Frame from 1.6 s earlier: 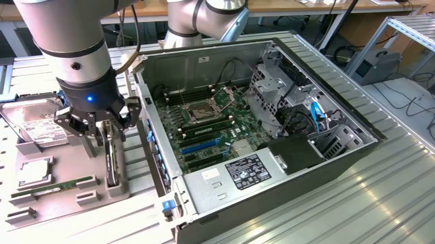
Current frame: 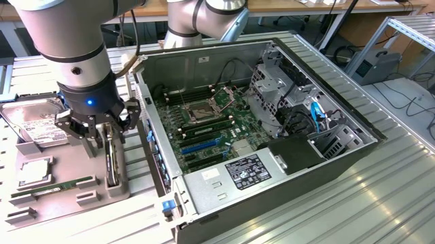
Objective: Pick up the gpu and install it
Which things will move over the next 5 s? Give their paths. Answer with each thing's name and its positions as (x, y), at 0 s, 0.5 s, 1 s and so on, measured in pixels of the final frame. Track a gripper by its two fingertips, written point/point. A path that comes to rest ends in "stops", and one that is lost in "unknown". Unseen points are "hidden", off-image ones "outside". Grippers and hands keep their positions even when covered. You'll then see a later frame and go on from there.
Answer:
gripper: (123, 140)/(102, 145) (120, 142)/(100, 146) (119, 143)/(99, 148) (119, 144)/(99, 149) (120, 146)/(100, 150) (120, 147)/(100, 151) (120, 147)/(100, 151) (115, 148)/(105, 150) (115, 148)/(106, 150) (113, 144)/(104, 146) (112, 141)/(103, 143)

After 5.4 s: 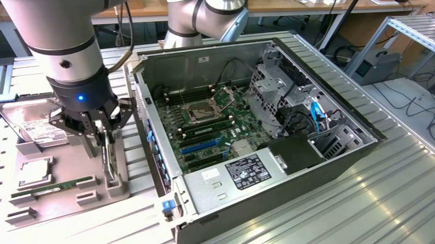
graphics card: (108, 147) (107, 146) (107, 145) (106, 144) (106, 143) (105, 142) (105, 141) (104, 140) (104, 138) stops
gripper: (112, 140)/(103, 142) (111, 139)/(102, 141) (111, 138)/(102, 139) (111, 137)/(101, 138) (110, 135)/(101, 137) (110, 134)/(100, 136) (109, 133)/(100, 134) (108, 131)/(99, 133) (108, 129)/(98, 131) (107, 128)/(98, 129) (107, 126)/(97, 128)

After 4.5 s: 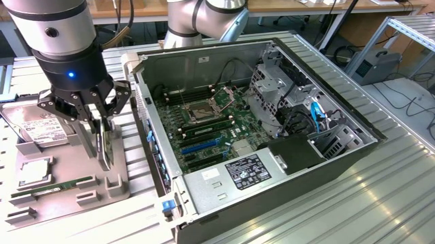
graphics card: (103, 137) (103, 135) (102, 134) (101, 131) (100, 129) (100, 127) (99, 124) (98, 122) (97, 120) (96, 117) (95, 114)
gripper: (107, 128)/(98, 129) (107, 126)/(97, 128) (106, 124)/(96, 126) (105, 122)/(95, 124) (104, 119)/(94, 121) (103, 117)/(93, 119) (103, 115)/(92, 116) (102, 112)/(91, 114) (101, 110)/(90, 112) (100, 107)/(89, 109) (99, 104)/(88, 106)

